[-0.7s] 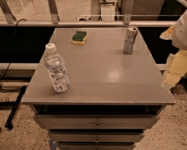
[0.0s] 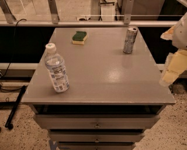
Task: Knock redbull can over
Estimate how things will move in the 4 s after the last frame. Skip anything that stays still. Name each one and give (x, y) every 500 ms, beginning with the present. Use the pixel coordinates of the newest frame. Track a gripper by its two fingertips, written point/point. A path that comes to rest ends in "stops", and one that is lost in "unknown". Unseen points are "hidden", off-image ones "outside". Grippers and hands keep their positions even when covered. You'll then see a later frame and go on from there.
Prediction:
silver Red Bull can: (130, 40) (130, 40) (130, 40) (130, 40) (130, 40) (120, 45) (110, 50) (107, 50) (107, 50)
robot gripper: (163, 84)/(162, 37) (154, 71)/(162, 34) (146, 62)/(159, 33) (139, 57)/(152, 33) (129, 55)/(142, 35) (123, 54)/(134, 34) (116, 54)/(126, 34) (117, 53)/(125, 30) (122, 53)/(131, 28)

